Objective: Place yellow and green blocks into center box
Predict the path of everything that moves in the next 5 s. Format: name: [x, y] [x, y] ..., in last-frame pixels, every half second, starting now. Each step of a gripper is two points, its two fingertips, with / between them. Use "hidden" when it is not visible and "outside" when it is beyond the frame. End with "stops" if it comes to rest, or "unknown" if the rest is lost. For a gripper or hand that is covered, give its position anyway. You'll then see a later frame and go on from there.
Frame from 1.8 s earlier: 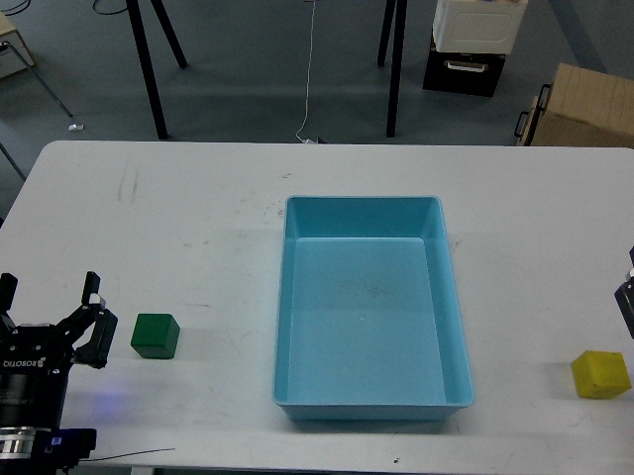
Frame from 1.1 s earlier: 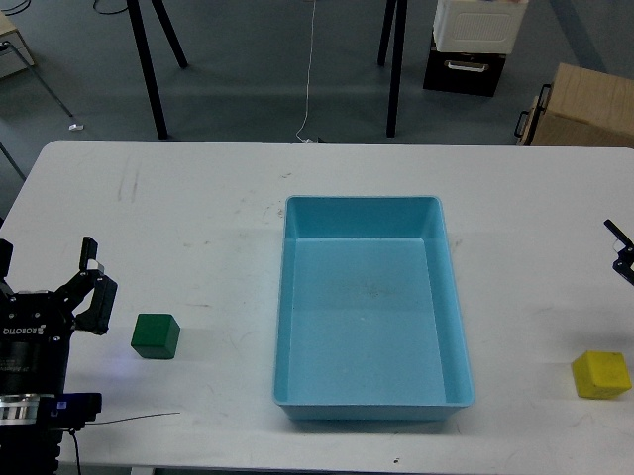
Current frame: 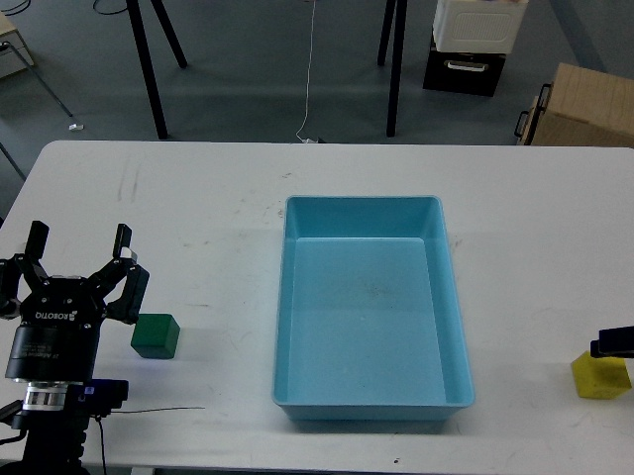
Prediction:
yellow block: [600, 375] [603, 371] [605, 367] [516, 315] [388, 287] [349, 302] [337, 307] stops
left gripper: [41, 223]/[124, 226] [48, 225]/[130, 228] [55, 227]/[137, 230] [59, 226]/[141, 229] [62, 222]/[145, 227] [63, 221]/[146, 225] [69, 213]/[152, 220] [73, 204]/[157, 212] [71, 197]/[155, 205] [31, 185]/[116, 188] [0, 112]/[38, 108]
right gripper: [592, 348]/[599, 340] [585, 351]/[591, 345] [578, 354]/[583, 350] [491, 301]/[497, 292] [366, 273]/[369, 262] [341, 227]/[368, 245] [426, 114]/[470, 93] [556, 61]/[609, 29] [589, 200]/[625, 187] [609, 289]/[632, 287] [611, 297]/[632, 295]

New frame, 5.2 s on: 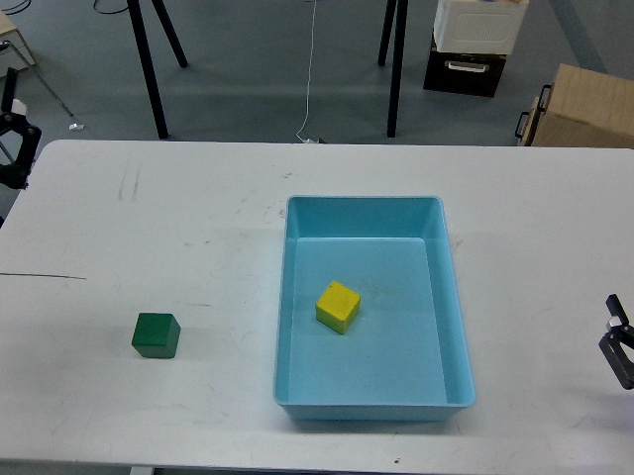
green block: [156, 335] [156, 335] [156, 335] [156, 335] [156, 335] [156, 335] [193, 304] [239, 258] [342, 281] [347, 290] [386, 327]
left gripper: [0, 74]/[12, 69] [222, 118]/[220, 186] [251, 253]/[256, 273] [196, 300]/[199, 316] [183, 297]/[185, 316] [190, 311]/[193, 331] [223, 288]/[223, 302] [263, 247]/[261, 258] [375, 271]/[370, 285] [377, 278]/[373, 293] [399, 235]/[400, 252]
right gripper: [611, 296]/[632, 294] [621, 290]/[632, 288] [620, 289]/[632, 287] [617, 292]/[632, 290] [620, 291]/[632, 289] [620, 293]/[632, 291] [622, 293]/[632, 291] [625, 293]/[632, 291] [626, 300]/[632, 298] stops

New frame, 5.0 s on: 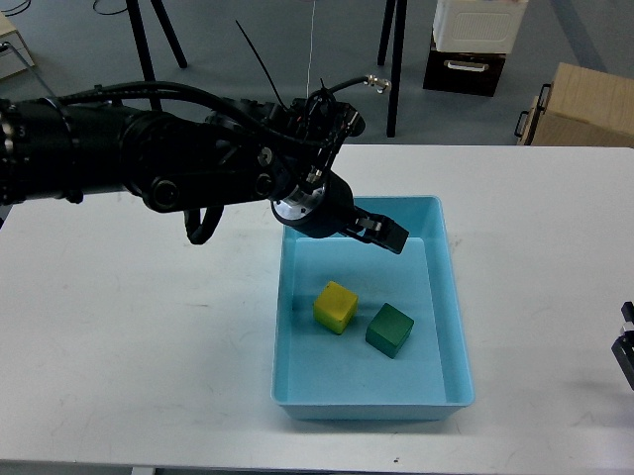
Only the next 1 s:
left gripper: [401, 231]/[402, 247] [222, 123]/[274, 146] [43, 15]/[146, 45]
right gripper: [627, 304]/[632, 302] [630, 287]/[632, 285] [632, 270]/[632, 268]

